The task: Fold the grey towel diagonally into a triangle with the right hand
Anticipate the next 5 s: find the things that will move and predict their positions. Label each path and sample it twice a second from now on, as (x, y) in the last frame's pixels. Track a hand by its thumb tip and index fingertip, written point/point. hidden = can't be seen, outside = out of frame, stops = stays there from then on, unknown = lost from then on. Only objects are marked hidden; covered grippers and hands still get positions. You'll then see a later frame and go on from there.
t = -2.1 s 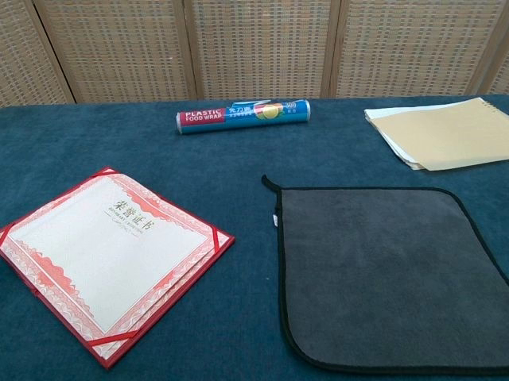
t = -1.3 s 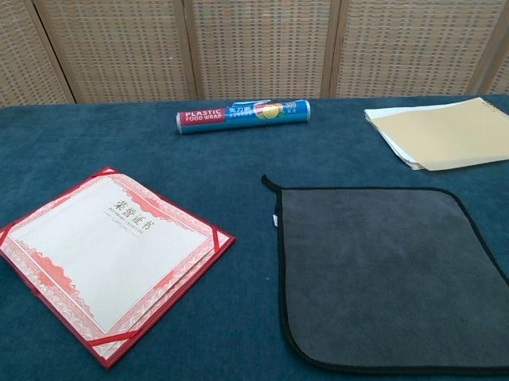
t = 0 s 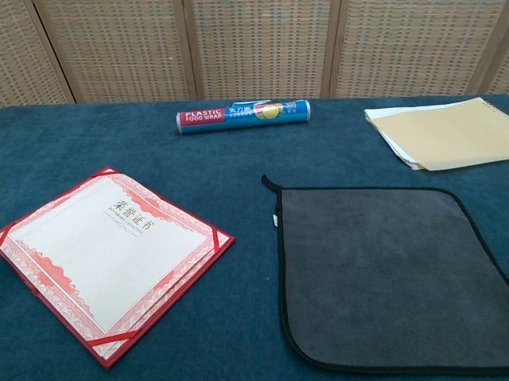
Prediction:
five-fingered robot hand: outside (507, 341)/(495, 246) (507, 354)/(476, 258) (507, 359)/(474, 262) (507, 369)/(471, 272) (507, 369)/(468, 272) (507, 363)/(460, 268) (507, 355)/(464, 271) (507, 346)/(481, 293) (507, 343)/(498, 307) (507, 340)/(507, 312)

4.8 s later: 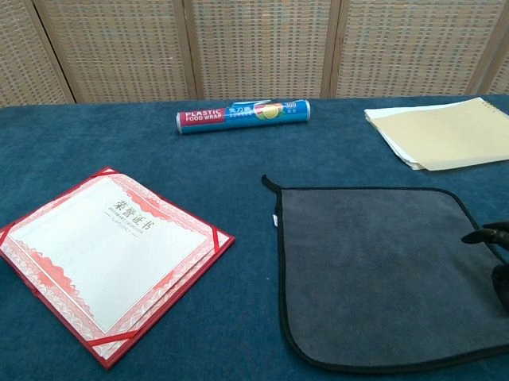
grey and green towel: (395, 276) (393, 275) (389, 273) (382, 269) (374, 264) (366, 259) (356, 251) (354, 249) (348, 248) (346, 245) (342, 240)
five-fingered robot hand: (507, 343)/(507, 314) (505, 334)/(504, 308) (492, 318)/(492, 294) (461, 289)/(464, 267) (422, 262)/(427, 241) (389, 240)/(397, 221) (378, 220)/(385, 202) (361, 220)/(367, 201) (329, 220)/(335, 202) (323, 213)/(329, 196) (316, 205)/(321, 187)

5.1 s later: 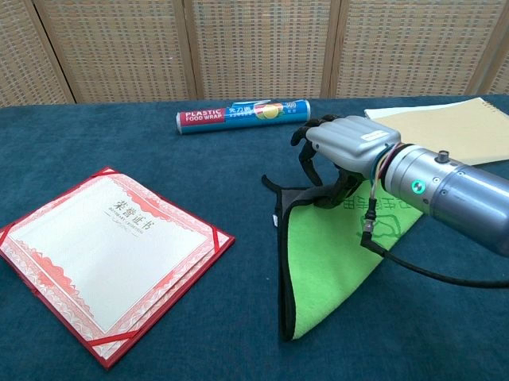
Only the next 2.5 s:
five-fingered robot hand: (314, 203)/(320, 186) (306, 197)/(312, 180) (309, 198)/(314, 183) (320, 195)/(303, 164) (351, 189)/(329, 149) (421, 198)/(386, 133)

